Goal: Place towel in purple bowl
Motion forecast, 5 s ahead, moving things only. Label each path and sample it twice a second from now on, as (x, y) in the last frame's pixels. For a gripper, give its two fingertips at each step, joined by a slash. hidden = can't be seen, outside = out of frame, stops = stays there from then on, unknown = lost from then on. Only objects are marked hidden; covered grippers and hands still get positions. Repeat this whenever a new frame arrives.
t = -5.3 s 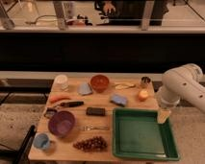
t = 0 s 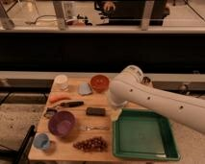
robot's right gripper: (113, 118)/(105, 94) (106, 117)/(99, 94) (101, 115)/(94, 92) (100, 112)/(93, 90) (99, 108)/(92, 88) (98, 106)/(91, 86) (97, 105)/(91, 86) (97, 103)/(91, 85) (96, 102)/(90, 83) (95, 100)/(89, 82) (94, 99)/(88, 81)

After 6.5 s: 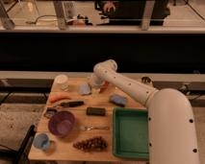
robot's right gripper: (92, 96)/(85, 79) (92, 96)/(86, 80) (93, 96)/(86, 80) (92, 96)/(86, 80) (92, 96)/(84, 80) (91, 96)/(82, 80) (90, 96)/(82, 81) (91, 97)/(82, 82) (92, 98)/(84, 83) stops

